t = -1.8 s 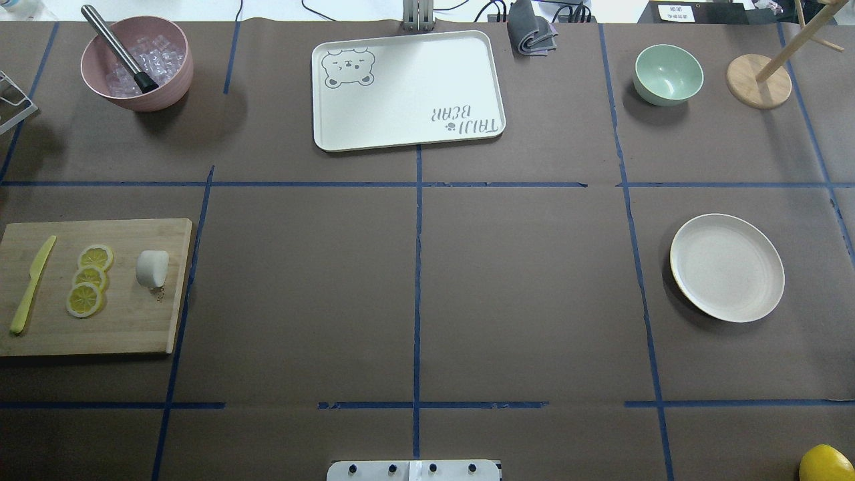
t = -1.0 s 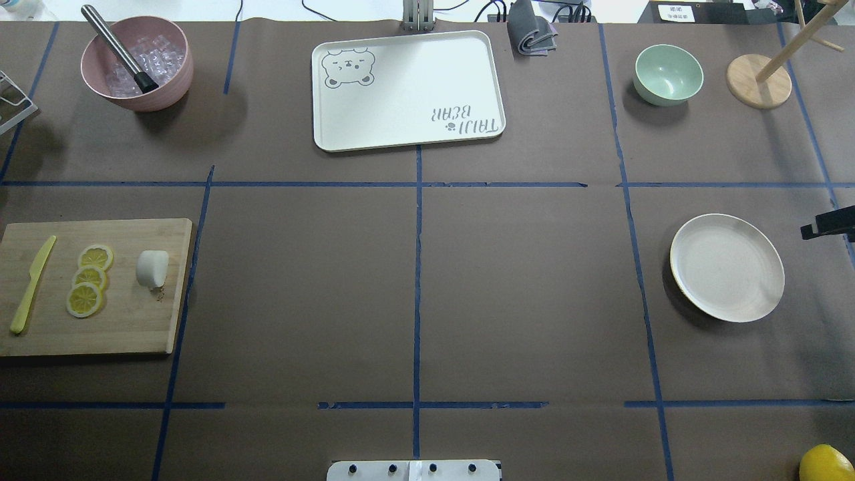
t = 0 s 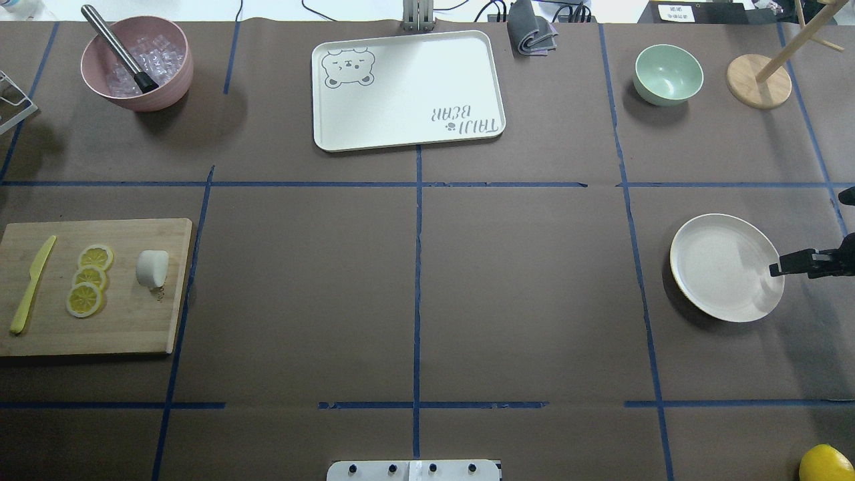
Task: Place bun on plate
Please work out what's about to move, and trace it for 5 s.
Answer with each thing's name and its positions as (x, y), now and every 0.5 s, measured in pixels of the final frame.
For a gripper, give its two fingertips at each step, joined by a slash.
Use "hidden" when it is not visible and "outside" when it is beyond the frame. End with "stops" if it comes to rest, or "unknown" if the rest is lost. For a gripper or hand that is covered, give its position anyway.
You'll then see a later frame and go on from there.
round white plate: (727, 267) (727, 267) (722, 268) (653, 217) (521, 183) (430, 227) (399, 256) stops
robot's right gripper: (771, 271)/(806, 273) (764, 269)/(787, 270) (770, 268)/(771, 268) (704, 221)/(706, 222) (573, 191)/(575, 192) (467, 233)/(469, 233) (453, 262)/(456, 263) (462, 251)/(477, 255) (525, 174)/(575, 184) (719, 110)/(774, 105) outside

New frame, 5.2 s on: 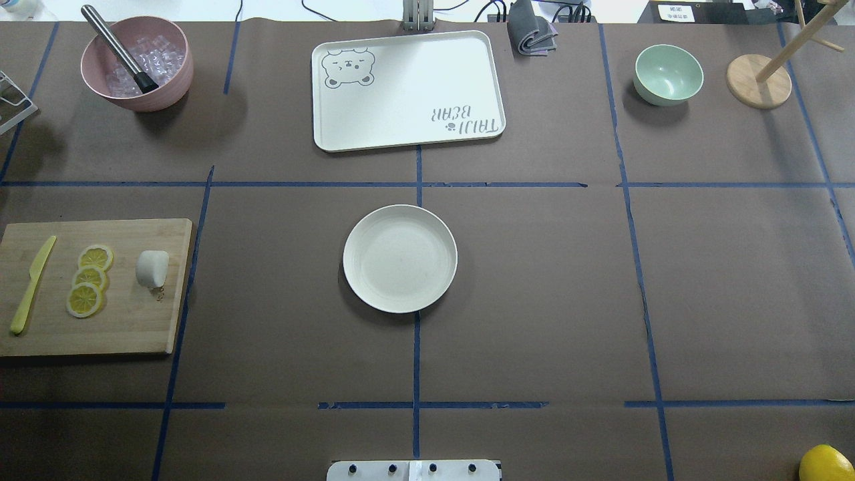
white bun: (152, 269) (152, 269) (152, 269) (152, 269) (152, 269) (151, 269) (151, 267) (250, 260) (369, 252) (414, 263) (406, 264)
robot's left gripper: outside outside (58, 228)/(112, 235) (110, 246)/(160, 255) (121, 250)/(167, 258) (139, 258)/(165, 262) (154, 258)/(157, 259) (204, 242)/(209, 242) (363, 242)/(367, 241) (413, 253)/(417, 252) (405, 256)/(430, 253)

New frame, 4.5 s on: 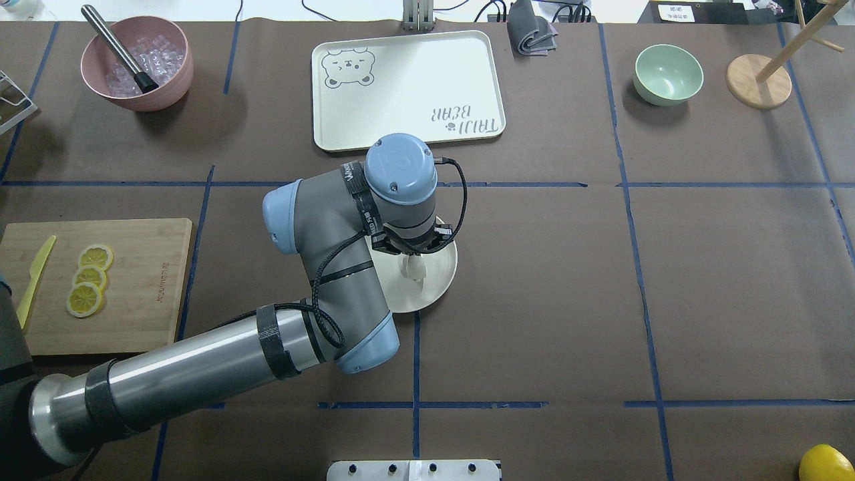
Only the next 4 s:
robot's left gripper: (413, 253)/(416, 252) (405, 256)/(429, 254) (393, 249)/(442, 246) (327, 227)/(379, 229) (147, 179)/(202, 194) outside outside outside outside

